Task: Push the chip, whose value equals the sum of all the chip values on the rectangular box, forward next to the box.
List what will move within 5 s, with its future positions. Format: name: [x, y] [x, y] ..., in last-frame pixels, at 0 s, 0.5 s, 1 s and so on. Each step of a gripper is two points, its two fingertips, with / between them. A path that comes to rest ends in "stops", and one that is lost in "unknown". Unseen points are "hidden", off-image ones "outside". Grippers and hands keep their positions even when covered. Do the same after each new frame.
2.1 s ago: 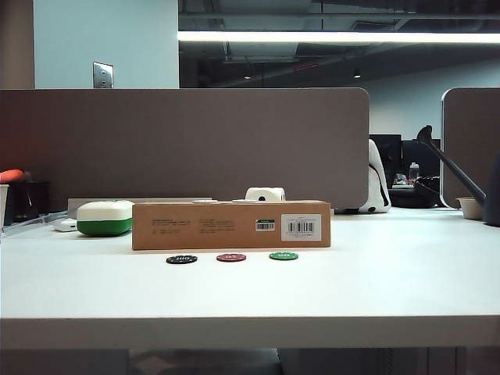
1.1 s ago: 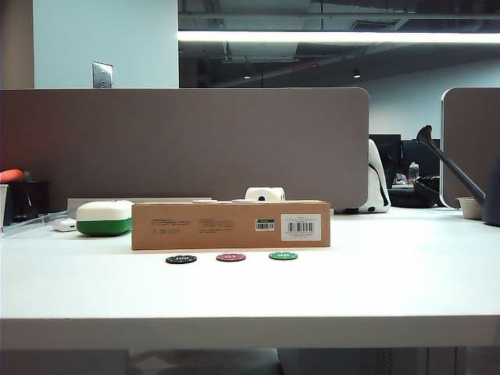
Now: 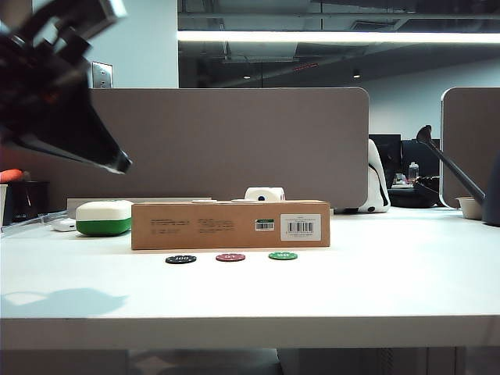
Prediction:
robot's left gripper: [128, 168]/[128, 168] [135, 167]/[135, 167] [135, 167]/[135, 167] [147, 140]/[147, 140] [144, 105]/[144, 105] [149, 114]/[149, 114] [165, 124]/[165, 124] stops
robot's right gripper: outside outside outside [376, 111]/[376, 111] [294, 191]/[294, 191] [274, 184]/[274, 184] [271, 197]/[271, 197] [256, 197]/[256, 197] [226, 241]/[226, 241] [224, 264]/[224, 264] [221, 263]/[221, 263]

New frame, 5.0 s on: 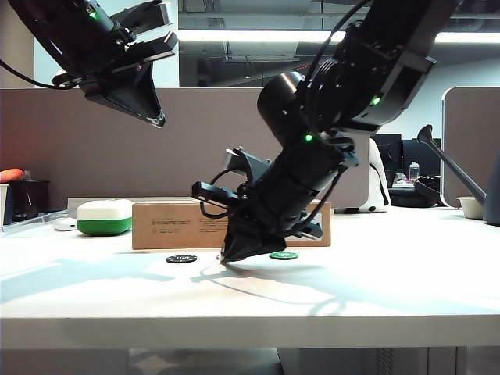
robot's left gripper: [165, 123]/[165, 123] [165, 123]/[165, 123] [165, 123]/[165, 123] [165, 123]/[165, 123] [165, 123]/[165, 123] [165, 123]/[165, 123] [165, 123]/[165, 123] [165, 123]/[165, 123] [165, 123]/[165, 123] [165, 123]/[165, 123] [161, 105]/[161, 105]
robot's right gripper: [221, 263]/[221, 263] [228, 264]/[228, 264] [244, 260]/[244, 260] [236, 257]/[236, 257] [234, 253]/[234, 253] [237, 245]/[237, 245] [246, 189]/[246, 189] [290, 207]/[290, 207] [353, 129]/[353, 129] [416, 147]/[416, 147] [416, 147]/[416, 147]

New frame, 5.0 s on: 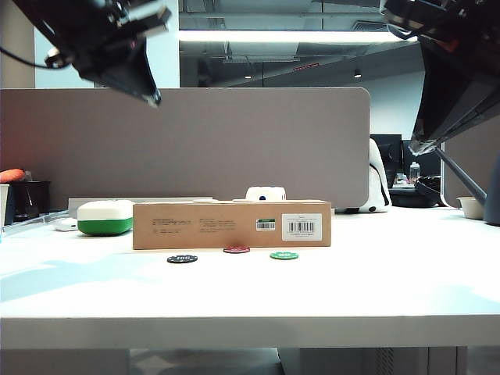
robot's left gripper: [161, 101]/[161, 101] outside outside outside outside outside outside outside outside outside outside

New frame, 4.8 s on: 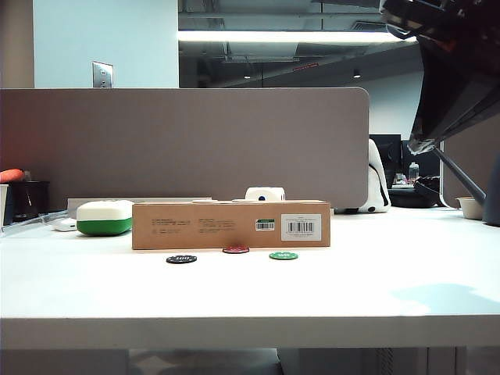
robot's right gripper: [415, 146]/[415, 146] [415, 146]/[415, 146] [415, 146]/[415, 146] [415, 146]/[415, 146] [419, 136]/[419, 136] [486, 107]/[487, 107] outside outside outside outside outside

